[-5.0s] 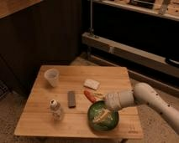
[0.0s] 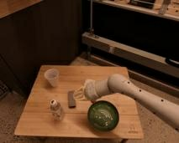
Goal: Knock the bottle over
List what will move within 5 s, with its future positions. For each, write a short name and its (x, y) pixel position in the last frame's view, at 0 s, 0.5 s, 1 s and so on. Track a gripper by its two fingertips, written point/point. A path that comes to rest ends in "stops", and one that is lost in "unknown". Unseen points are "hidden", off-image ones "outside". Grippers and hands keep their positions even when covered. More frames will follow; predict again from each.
robot's right gripper: (74, 96)/(73, 94) (74, 96)/(74, 93) (73, 95)/(73, 93) (74, 95)/(73, 93) (73, 95)/(73, 93) (73, 95)/(73, 93) (73, 95)/(72, 93) (72, 96)/(72, 93) (72, 96)/(72, 94) (68, 98)/(68, 95) (66, 99)/(65, 96)

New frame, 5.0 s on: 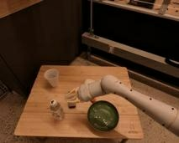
robot's right gripper: (66, 99)/(65, 96) (65, 98)/(65, 97) (65, 98)/(64, 97) (64, 98)/(64, 97) (64, 98)/(64, 97) (64, 98)/(63, 97) (63, 98)/(63, 97) (63, 98)/(63, 97) (63, 98)/(63, 96) (62, 98)/(62, 96) (60, 100)/(60, 98)

